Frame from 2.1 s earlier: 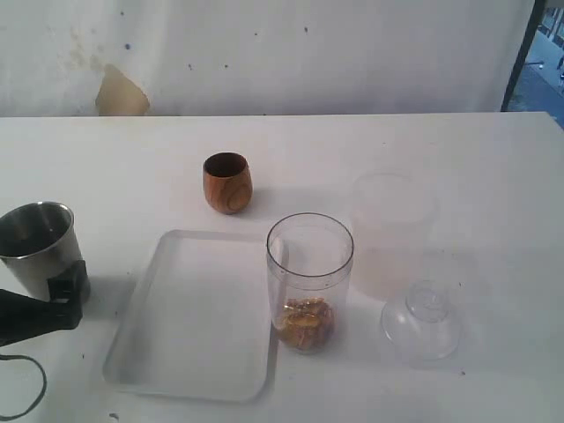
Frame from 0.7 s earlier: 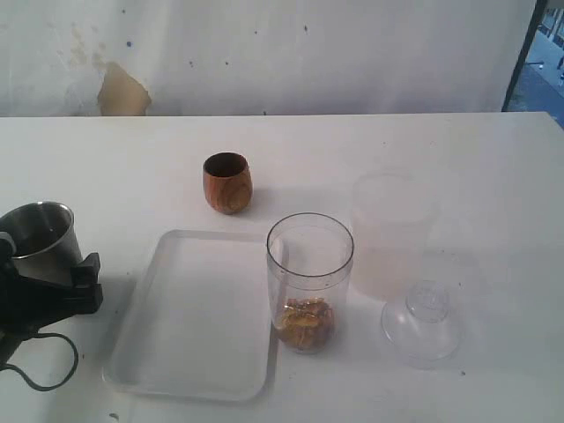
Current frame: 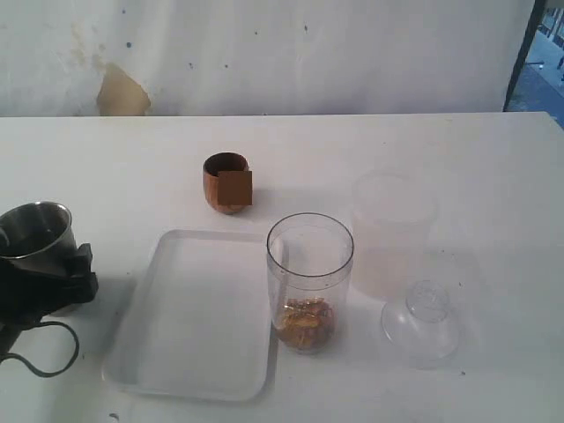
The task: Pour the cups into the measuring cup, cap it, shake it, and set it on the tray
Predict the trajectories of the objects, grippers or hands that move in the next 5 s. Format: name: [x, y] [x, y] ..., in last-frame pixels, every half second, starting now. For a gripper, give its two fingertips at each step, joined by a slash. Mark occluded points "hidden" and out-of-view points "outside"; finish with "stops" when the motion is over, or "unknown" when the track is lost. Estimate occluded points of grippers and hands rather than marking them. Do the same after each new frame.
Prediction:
steel cup: [44, 255] [44, 255] [44, 255] [44, 255] [44, 254] [49, 254] [69, 235] [127, 176] [197, 122] [238, 133] [249, 146]
robot's left gripper: [3, 258]/[89, 249] [16, 240]/[100, 233] [12, 254]/[94, 239] [12, 255]/[96, 245] [21, 254]/[93, 246] [27, 253]/[89, 246] [44, 239]/[105, 237] [119, 146]/[175, 152] [182, 110]/[234, 130] [222, 119]/[273, 146] [260, 130]/[307, 167]

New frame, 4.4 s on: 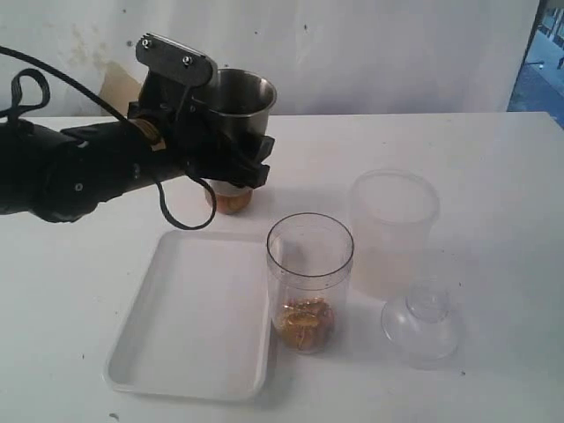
steel cup: [235, 130] [246, 142] [258, 155] [269, 167] [266, 160] [264, 154] [264, 154] [266, 155] [271, 160] stops
robot's left gripper: [219, 117]/[271, 142] [255, 131]/[303, 165] [250, 148]/[297, 188] [262, 147]/[304, 198] [256, 137]/[296, 190] [258, 124]/[294, 182] [259, 122]/[292, 183] [261, 121]/[290, 184] [269, 122]/[291, 189] [271, 122]/[289, 189] [273, 115]/[289, 183]

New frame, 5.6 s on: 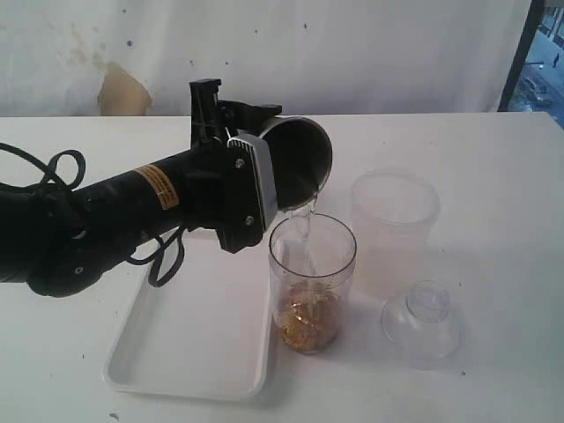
steel cup: [274, 160] [269, 151] [269, 150] [269, 154] [267, 152] [234, 153] [180, 156] [127, 160] [150, 157] [153, 170] [151, 170]
robot's left gripper: [279, 109]/[287, 177] [270, 104]/[284, 172] [269, 103]/[284, 171] [273, 103]/[280, 170] [270, 102]/[283, 169] [237, 128]/[285, 170] [137, 120]/[192, 131] [110, 153]/[160, 158] [136, 154]/[182, 158] [139, 164]/[184, 168] [132, 168]/[191, 176]

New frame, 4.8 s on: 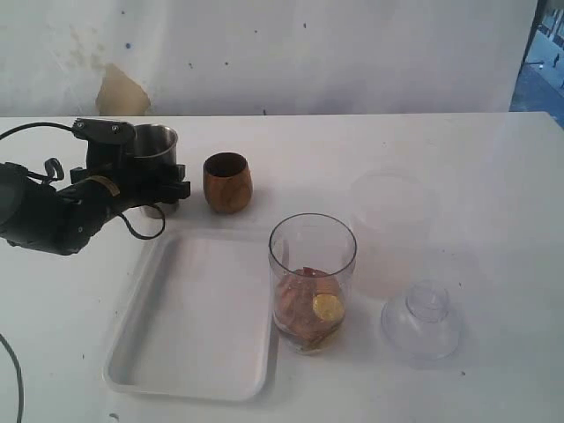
robot's left gripper: [139, 163]/[184, 169] [130, 175]/[190, 183] [105, 184]/[170, 194] [51, 162]/[129, 173] outside outside outside outside outside outside outside

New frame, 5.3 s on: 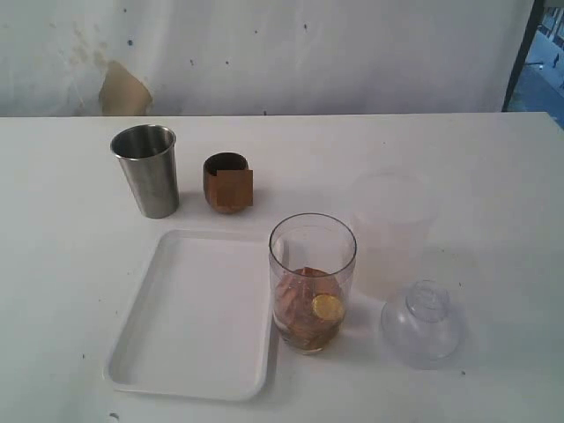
robot's right gripper: outside outside outside outside outside outside outside outside [448, 290]/[504, 277] [413, 304]/[464, 282] [407, 320]/[456, 294]

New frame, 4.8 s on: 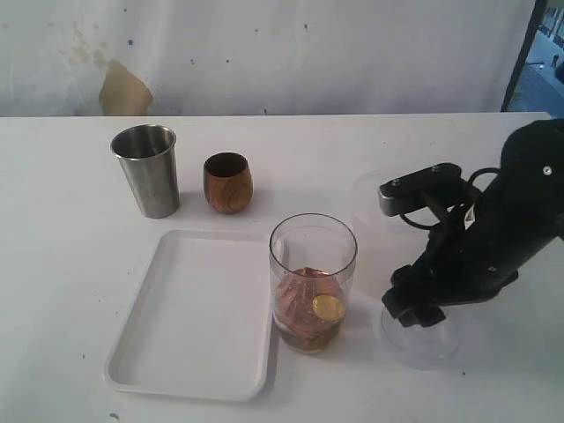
clear domed lid: [421, 323] [421, 323] [441, 291] [389, 218] [335, 213] [319, 225] [316, 228] [314, 230] stops
robot's right gripper: [403, 319]/[453, 293] [416, 314]/[449, 298] [430, 302]/[465, 285] [403, 197]/[443, 181] [321, 193]/[359, 179] [304, 208]/[342, 191] [304, 207]/[342, 191] [296, 206]/[334, 190] [296, 217]/[332, 200] [296, 230]/[331, 212] [296, 237]/[330, 217]

